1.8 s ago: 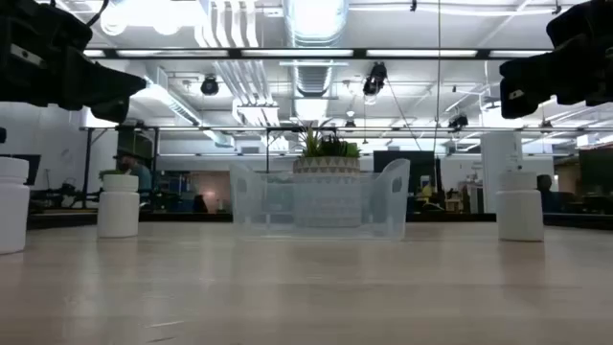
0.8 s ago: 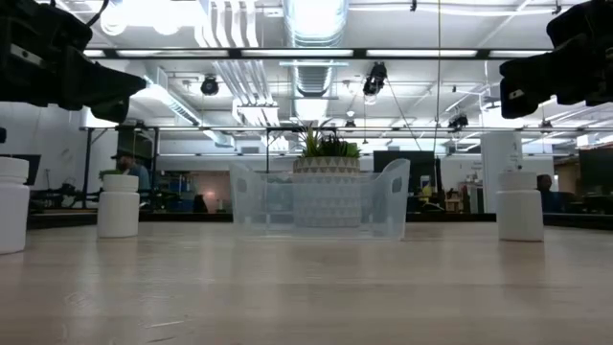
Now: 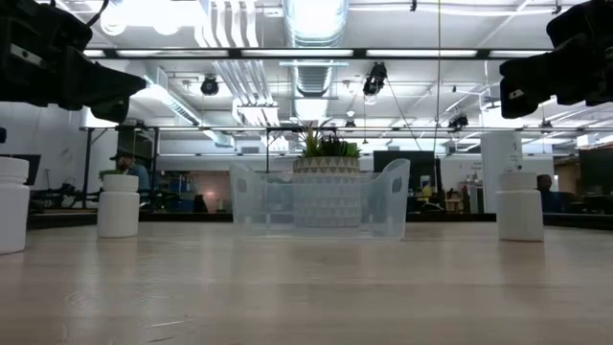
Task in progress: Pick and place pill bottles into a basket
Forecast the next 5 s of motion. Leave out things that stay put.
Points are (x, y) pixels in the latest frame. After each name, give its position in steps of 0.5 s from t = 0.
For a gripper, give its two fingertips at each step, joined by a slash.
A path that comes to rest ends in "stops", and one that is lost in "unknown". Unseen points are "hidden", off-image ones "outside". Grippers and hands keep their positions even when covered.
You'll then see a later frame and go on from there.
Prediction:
robot's right gripper: (501, 69)/(501, 69) (501, 67)/(501, 67) outside outside outside outside outside (516, 62)/(516, 62) (526, 88)/(526, 88) (516, 85)/(516, 85) (510, 107)/(510, 107)

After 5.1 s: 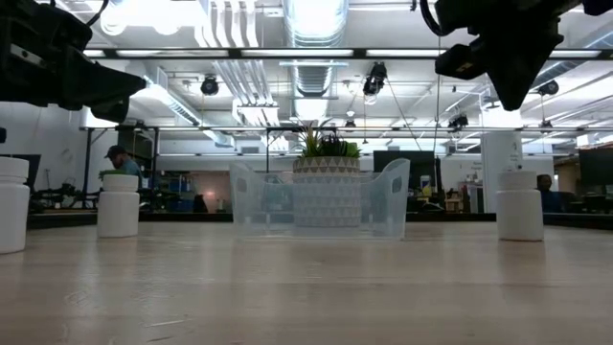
robot's right gripper: (512, 110)/(511, 110) (518, 110)/(496, 117) (529, 123)/(497, 132) (534, 154)/(500, 159) (525, 162)/(492, 164) (528, 168)/(495, 170) (521, 174)/(489, 175) (524, 178)/(492, 179) (529, 183)/(497, 184) (525, 184)/(493, 185) (522, 184)/(498, 185)

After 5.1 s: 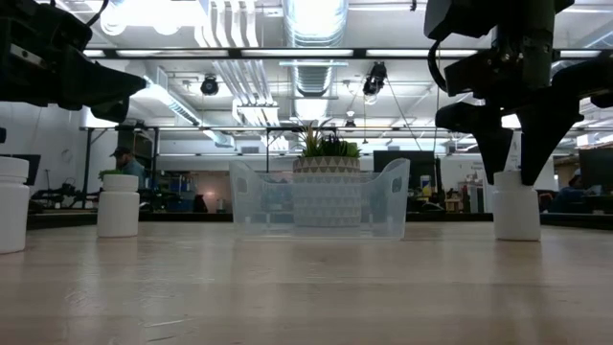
white pill bottle: (515, 206) (518, 206) (476, 150) (454, 112) (400, 115) (390, 134) (379, 154) (368, 173) (368, 181) (368, 188) (368, 194)
robot's right gripper: (522, 184)/(498, 185) (523, 183)/(499, 184) (481, 127)/(461, 131) (458, 91)/(443, 98) (404, 95)/(390, 101) (379, 111)/(367, 114) (374, 136)/(362, 139) (372, 156)/(360, 157) (369, 169)/(357, 168) (373, 176)/(360, 175) (372, 177)/(360, 175)

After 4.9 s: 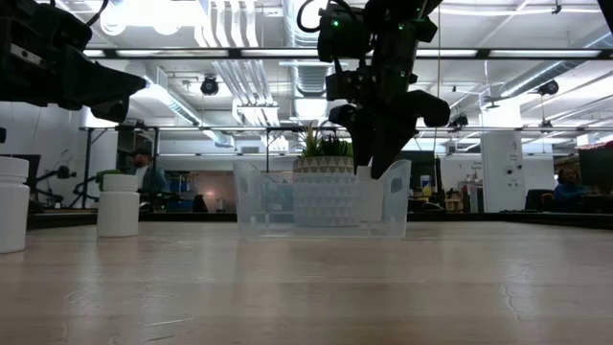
robot's right gripper: (372, 177)/(360, 175) (371, 177)/(358, 175) (372, 177)/(358, 175) (372, 177)/(358, 175) (373, 177)/(358, 175) (388, 160)/(373, 160) (431, 123)/(408, 131) (524, 81)/(483, 99) (588, 59)/(538, 81) outside/(587, 122) outside/(608, 155)

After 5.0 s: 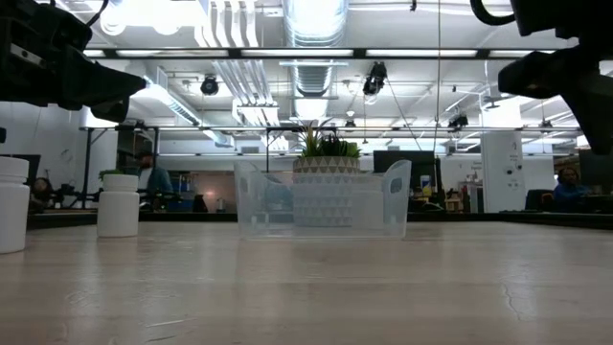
white pill bottle: hidden hidden hidden hidden (611, 205) (611, 205) (611, 205) (611, 205) (608, 205) (594, 204) (498, 140)
robot's right gripper: outside/(608, 155) outside outside outside outside outside outside outside outside outside/(572, 179) (503, 120)/(476, 126)

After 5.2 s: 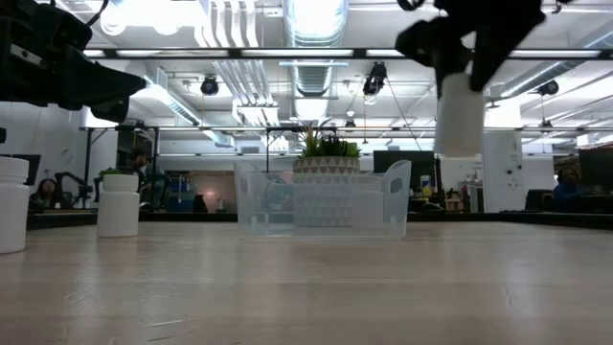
white pill bottle: (460, 115) (398, 105) (377, 127) (371, 168) (375, 173) (379, 185) (379, 186) (375, 192) (367, 201) stops
robot's right gripper: (469, 92)/(446, 99) (401, 79)/(385, 84) (384, 109)/(370, 112) (377, 149)/(363, 150) (381, 155)/(367, 156) (386, 167)/(371, 168) (386, 168)/(370, 169) (388, 168)/(370, 169) (389, 168)/(370, 169) (379, 162)/(360, 162) (349, 150)/(334, 150)

